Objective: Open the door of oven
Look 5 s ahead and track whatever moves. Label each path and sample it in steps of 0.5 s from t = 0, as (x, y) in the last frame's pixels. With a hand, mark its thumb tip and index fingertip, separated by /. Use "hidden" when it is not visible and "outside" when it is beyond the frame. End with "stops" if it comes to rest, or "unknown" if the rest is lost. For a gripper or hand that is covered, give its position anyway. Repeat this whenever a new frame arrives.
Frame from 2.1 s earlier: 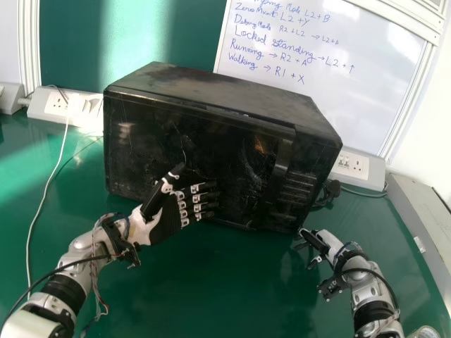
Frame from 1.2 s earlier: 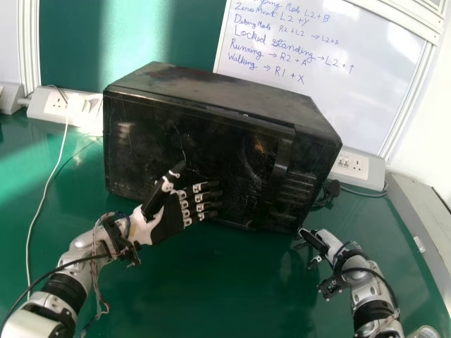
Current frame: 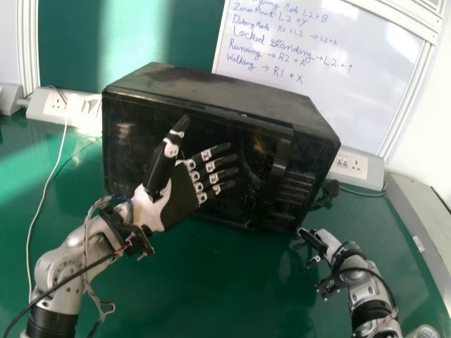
left robot hand: (187, 115)/(231, 144) (204, 108)/(234, 137) (224, 115)/(241, 142) (246, 127)/(249, 152) (260, 138)/(254, 161) (261, 147)/(253, 167) (262, 156)/(251, 173) (261, 159)/(253, 175) (257, 155)/(258, 173) (252, 148)/(263, 172) (250, 147)/(263, 172)

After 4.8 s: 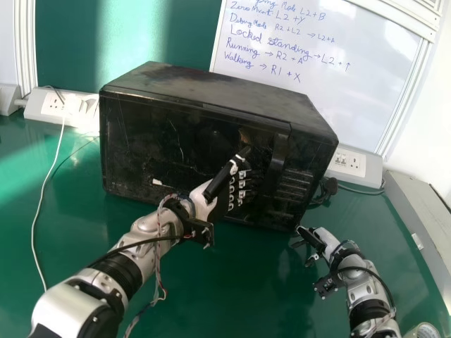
black microwave oven door: (189, 156) (188, 156) (189, 157) (189, 158) (192, 160) (192, 162) (194, 163) (196, 164) (197, 165) (196, 165) (192, 163)
left robot hand: (250, 147)/(264, 173) (253, 147)/(264, 173) (268, 155)/(273, 178) (273, 158)/(276, 179) (278, 160)/(279, 183) (287, 161)/(282, 191) (286, 161)/(284, 193) (288, 163)/(287, 196) (288, 163)/(288, 199) (289, 163)/(288, 201) (289, 160)/(282, 202)

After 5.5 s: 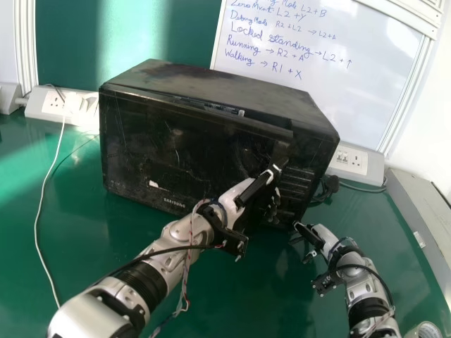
black microwave oven door: (188, 161) (189, 163) (190, 165) (190, 167) (187, 170) (183, 173) (178, 177) (173, 180) (166, 182) (152, 181) (141, 181)
left robot hand: (288, 158)/(277, 202) (291, 166)/(275, 207) (291, 172)/(273, 211) (287, 177)/(268, 218) (279, 185)/(261, 226) (269, 195)/(249, 237) (254, 201)/(237, 244) (236, 208)/(221, 253) (216, 213)/(199, 258) (199, 212)/(181, 257) (183, 212)/(168, 257)

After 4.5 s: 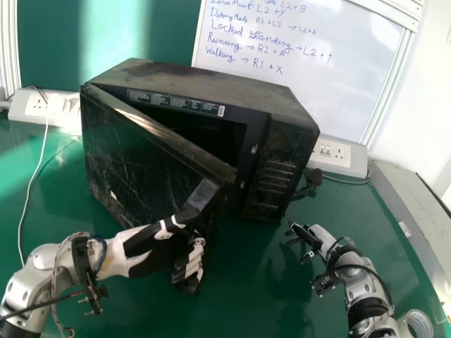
black microwave oven door: (152, 181) (141, 181) (129, 182) (118, 181) (107, 180) (99, 181) (90, 185) (80, 190) (69, 187) (56, 172) (46, 161)
left robot hand: (199, 212)/(181, 257) (183, 212)/(168, 257) (167, 211)/(155, 258) (150, 210)/(140, 257) (139, 209)/(126, 258) (123, 208)/(107, 259) (94, 208)/(76, 262) (65, 216)/(48, 268) (51, 224)/(35, 273) outside outside

